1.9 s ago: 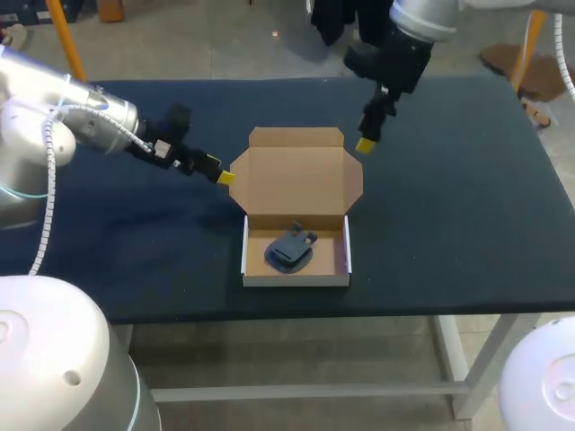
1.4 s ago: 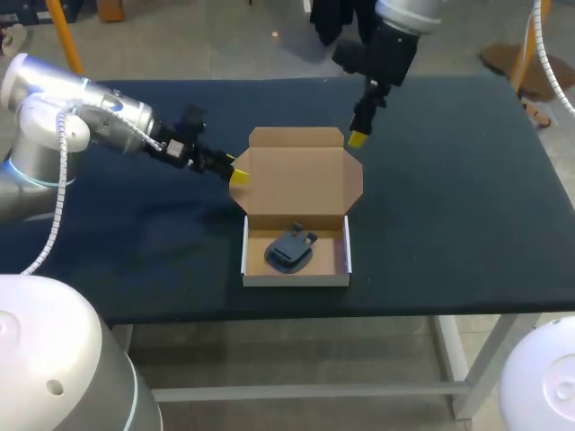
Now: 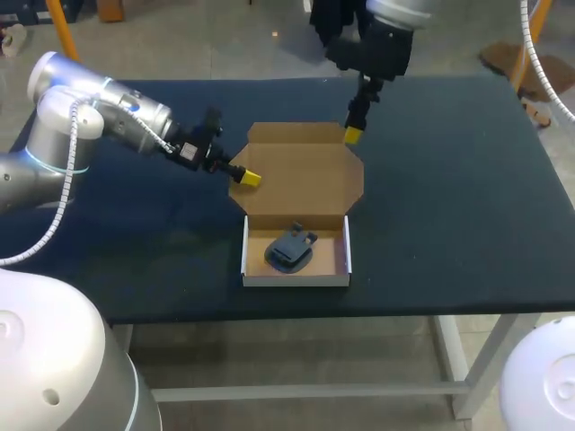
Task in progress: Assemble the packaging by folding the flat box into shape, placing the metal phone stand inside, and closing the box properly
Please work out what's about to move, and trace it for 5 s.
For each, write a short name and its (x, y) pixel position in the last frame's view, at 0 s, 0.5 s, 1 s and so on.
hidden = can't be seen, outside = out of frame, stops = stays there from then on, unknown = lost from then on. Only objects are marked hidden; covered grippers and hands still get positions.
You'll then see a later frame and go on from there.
white cardboard box: (296, 205) (296, 203) (296, 202) (296, 201) (296, 204) (296, 205) (297, 207) (297, 212) (297, 216) stops
robot's left gripper: (253, 176) (254, 176) (255, 175) (255, 175) (256, 176) (255, 176) (256, 177) (255, 184) (253, 188) stops
robot's right gripper: (352, 130) (349, 129) (348, 130) (347, 130) (348, 130) (345, 128) (342, 124) (339, 120) (338, 119) (338, 119) (333, 114)

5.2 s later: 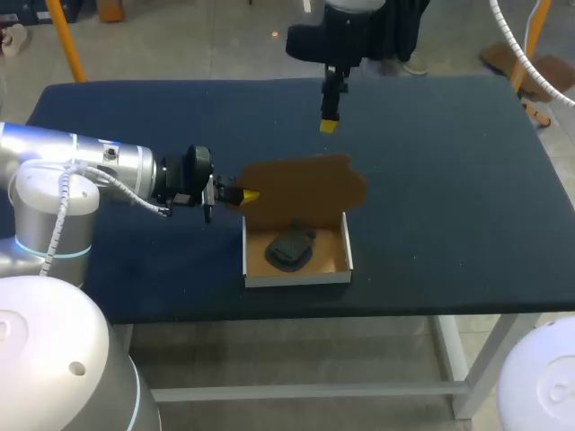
robot's right gripper: (327, 115) (309, 126) (301, 140) (300, 149) (301, 154) (299, 158) (298, 162) (297, 165) (296, 166) (293, 168) (288, 163)

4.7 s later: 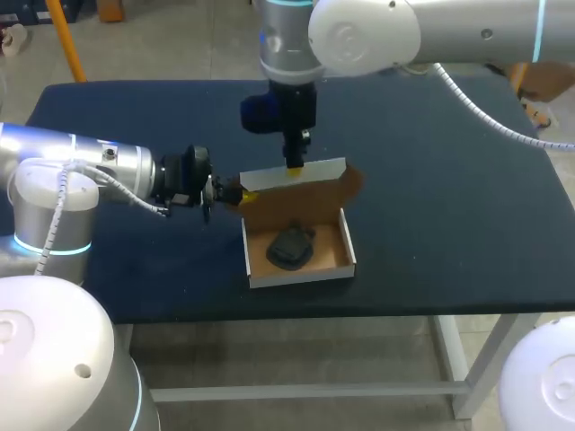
white cardboard box: (296, 222) (297, 223) (297, 224) (297, 224) (297, 232) (298, 242) (299, 249) stops
robot's left gripper: (249, 192) (250, 192) (250, 192) (250, 192) (250, 203) (251, 214) (252, 221) (252, 221) (252, 227) (253, 231) (254, 233)
robot's right gripper: (292, 168) (290, 151) (308, 126) (310, 126) (321, 137) (323, 138) (323, 139) (323, 139) (334, 151) (344, 166) (346, 187)

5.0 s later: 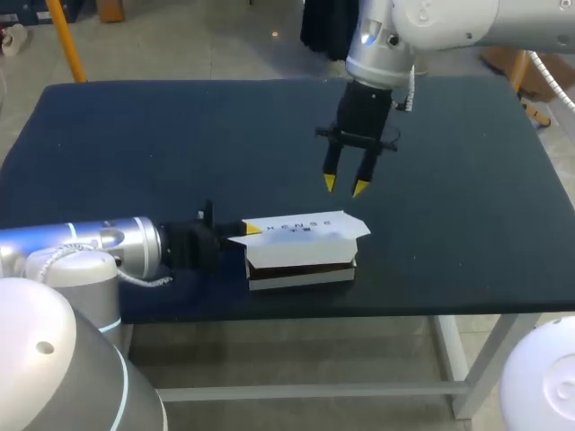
robot's left gripper: (254, 233) (254, 238) (255, 239) (255, 241) (253, 240) (246, 243) (225, 246) (207, 236) (205, 223) (210, 196) (216, 189)
robot's right gripper: (346, 187) (352, 209) (352, 225) (357, 235) (359, 239) stops

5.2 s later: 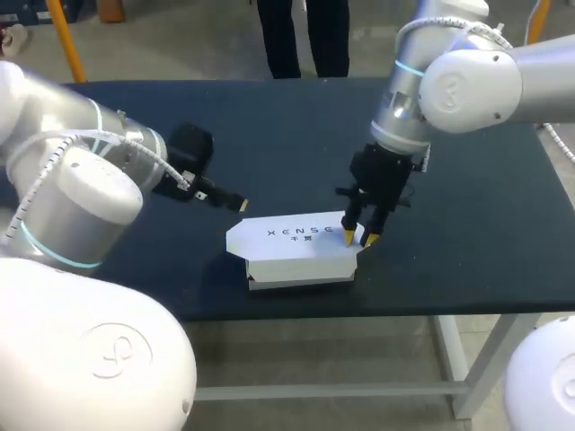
robot's left gripper: (223, 195) (229, 198) (243, 204) (241, 203) (243, 213) (241, 218) (246, 218) (249, 231) (248, 236) (250, 238) (252, 243)

